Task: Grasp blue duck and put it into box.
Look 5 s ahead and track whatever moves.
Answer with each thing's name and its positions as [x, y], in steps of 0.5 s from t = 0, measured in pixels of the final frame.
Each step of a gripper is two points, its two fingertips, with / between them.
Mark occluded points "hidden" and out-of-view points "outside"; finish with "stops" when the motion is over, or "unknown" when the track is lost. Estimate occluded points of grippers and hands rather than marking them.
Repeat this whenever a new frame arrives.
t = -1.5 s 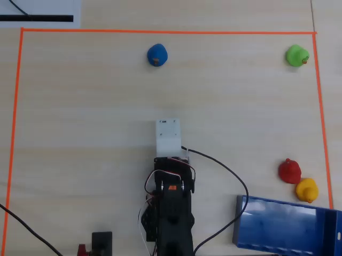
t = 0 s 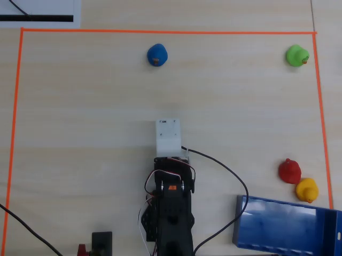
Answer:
gripper: [171, 160]/[170, 160] [171, 160]/[170, 160] [171, 160]/[170, 160] [169, 153]/[169, 153] [152, 118]/[144, 120] [139, 94]/[125, 99] [146, 53]/[131, 56] [159, 42]/[139, 44] [169, 45]/[148, 46] [172, 53]/[152, 53] [174, 51]/[165, 51]

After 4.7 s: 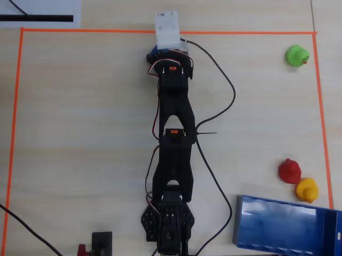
blue rubber duck: [160, 55] hidden hidden hidden hidden hidden hidden [269, 229] stops
gripper: [173, 53]/[152, 53] [181, 47]/[176, 47] [260, 73]/[256, 70] [313, 204]/[311, 199] [275, 232]/[274, 227] [275, 237]/[274, 232] [281, 239]/[275, 218] [277, 123]/[276, 123] [166, 147]/[166, 147] [166, 158]/[166, 158] [168, 160]/[168, 160]

